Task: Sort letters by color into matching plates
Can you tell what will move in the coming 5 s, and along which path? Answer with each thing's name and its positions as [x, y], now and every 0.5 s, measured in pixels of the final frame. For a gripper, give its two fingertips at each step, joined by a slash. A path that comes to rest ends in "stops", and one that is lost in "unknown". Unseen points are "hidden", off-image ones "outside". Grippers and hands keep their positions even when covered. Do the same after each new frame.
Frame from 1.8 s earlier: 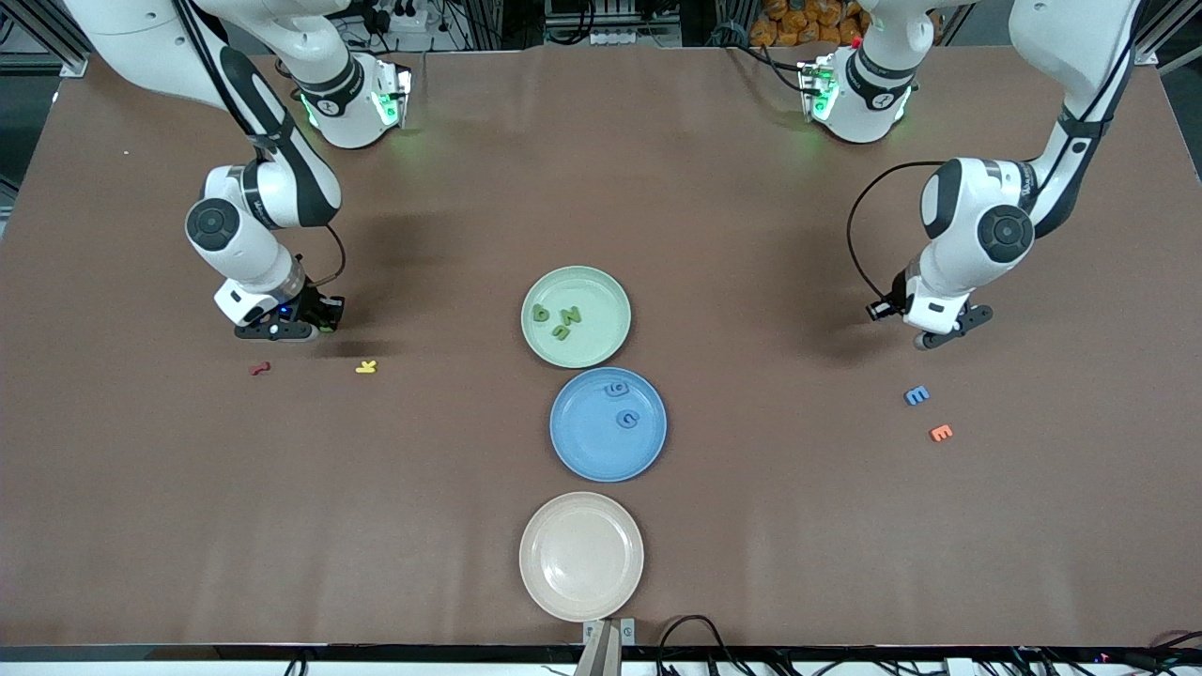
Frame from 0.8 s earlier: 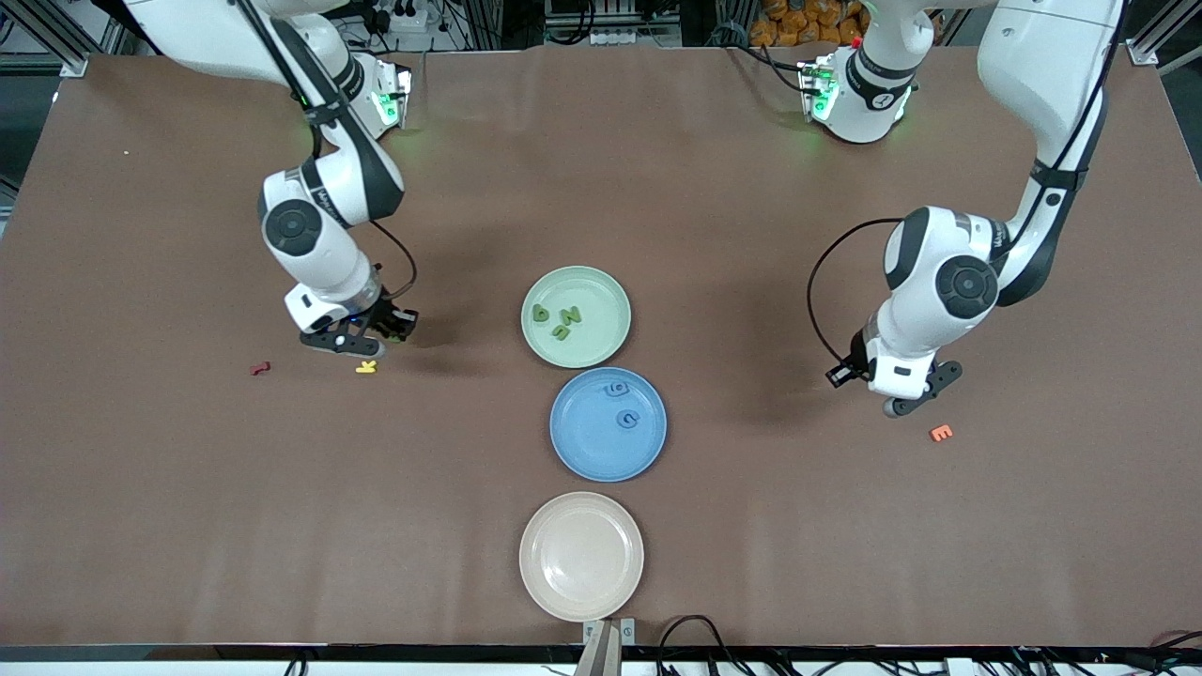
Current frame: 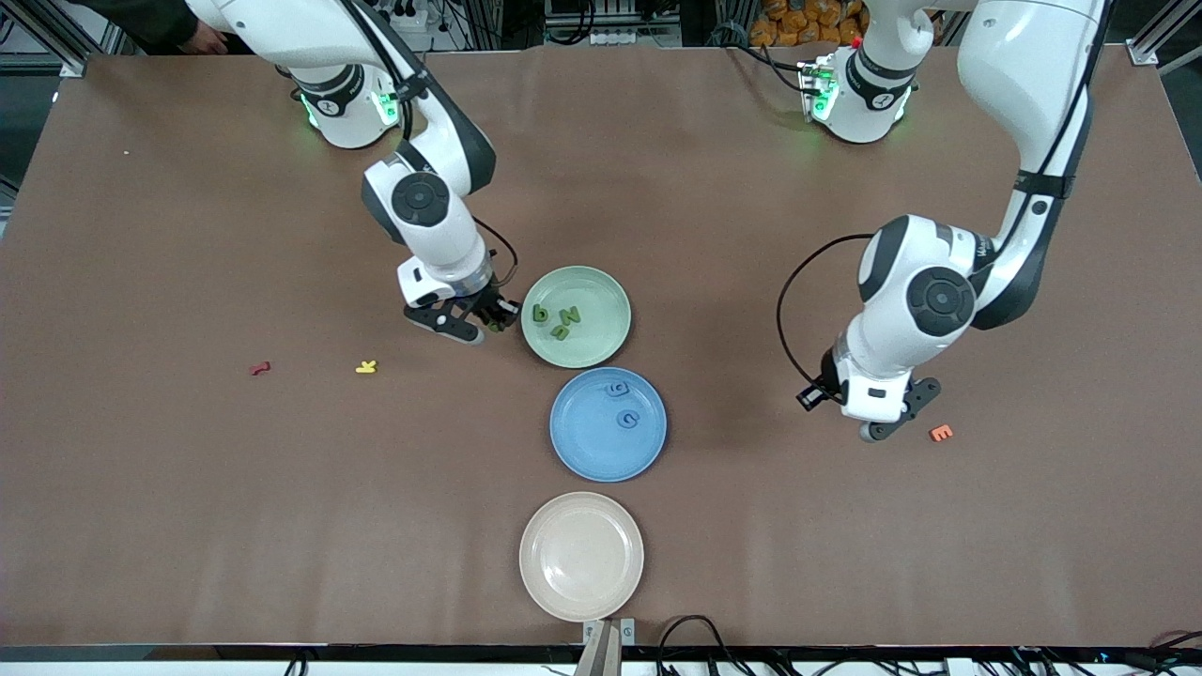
robot's left gripper: [807, 400]/[819, 391] [766, 392]/[779, 383] [723, 391]/[736, 383] [686, 414]/[698, 406] [637, 416]/[649, 408] [623, 424]/[649, 407] [681, 436]/[722, 411] [771, 438]/[815, 412] [834, 425]/[881, 404] [891, 405]/[937, 381] [912, 403]/[953, 375]
robot's right gripper: [489, 321]/[502, 326] [534, 314]/[546, 320] [544, 314]/[559, 321] [528, 306]/[569, 326] [519, 309]/[563, 333] [482, 311]/[531, 334] [435, 309]/[489, 331] [375, 313]/[435, 331] [312, 308]/[376, 319] [235, 305]/[305, 311] [175, 289]/[249, 294]

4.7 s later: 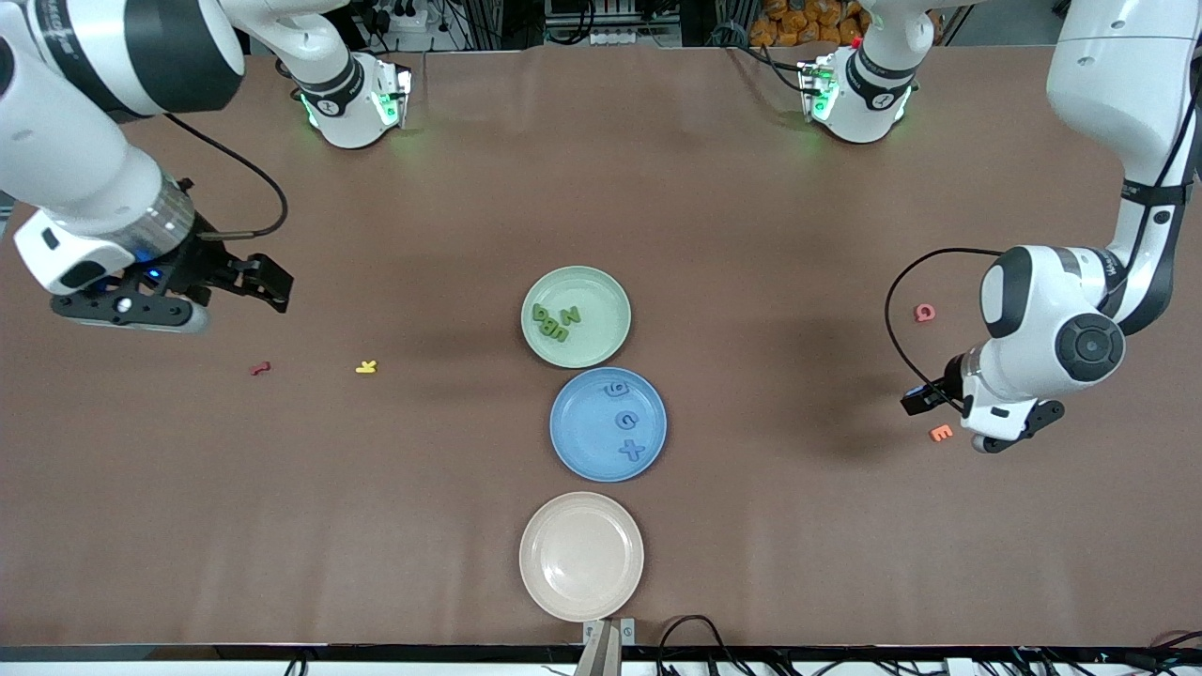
robot's left gripper: [911, 403]/[954, 377] [909, 410]/[947, 380] [914, 426]/[950, 396] [908, 418]/[944, 390] [906, 415]/[942, 387] [904, 411]/[939, 383] [901, 408]/[937, 380] [906, 404]/[925, 390] [908, 405]/[923, 393] [886, 427]/[903, 416] [825, 435]/[842, 423]
robot's right gripper: [210, 299]/[281, 305] [138, 282]/[212, 288] [119, 280]/[192, 285] [104, 276]/[176, 282] [104, 273]/[177, 278] [92, 255]/[166, 259] [94, 252]/[168, 257] [98, 253]/[171, 258] stops

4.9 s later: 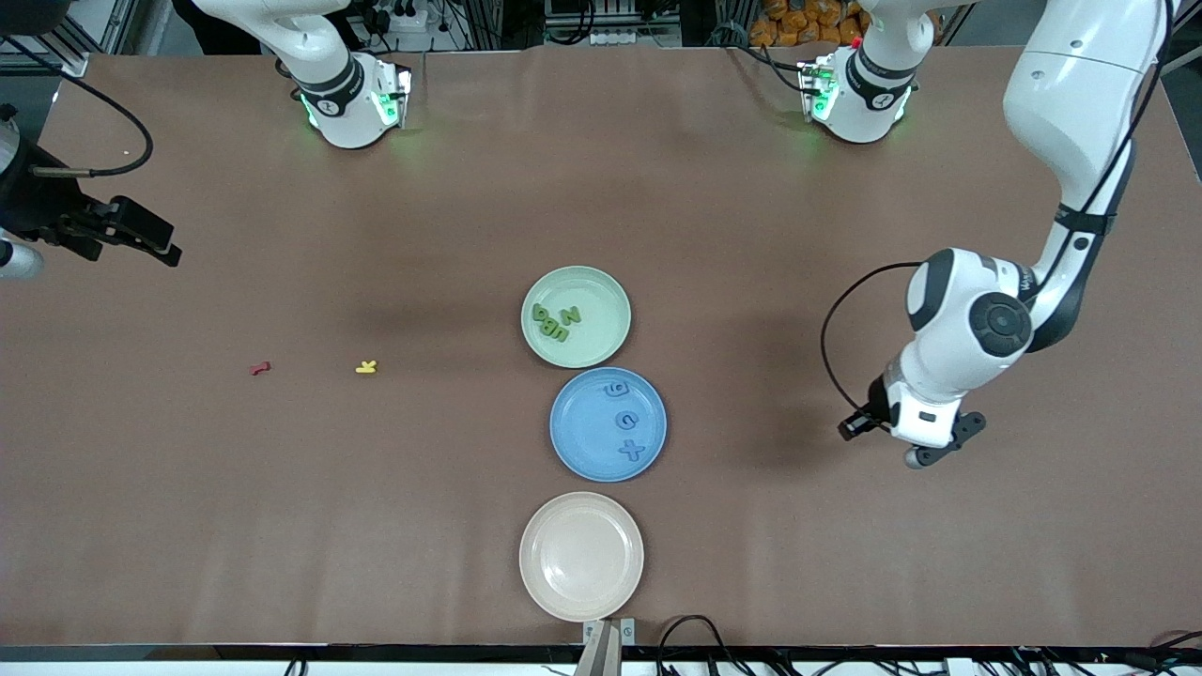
robot's left gripper: [843, 435]/[860, 424] [737, 425]/[755, 413] [656, 417]/[674, 406] [616, 416]/[634, 406] [608, 427]/[633, 411] [649, 454]/[688, 426] [728, 456]/[774, 429] [824, 425]/[881, 405] [898, 401]/[959, 383] [939, 377]/[1003, 362] [980, 315]/[1048, 303]

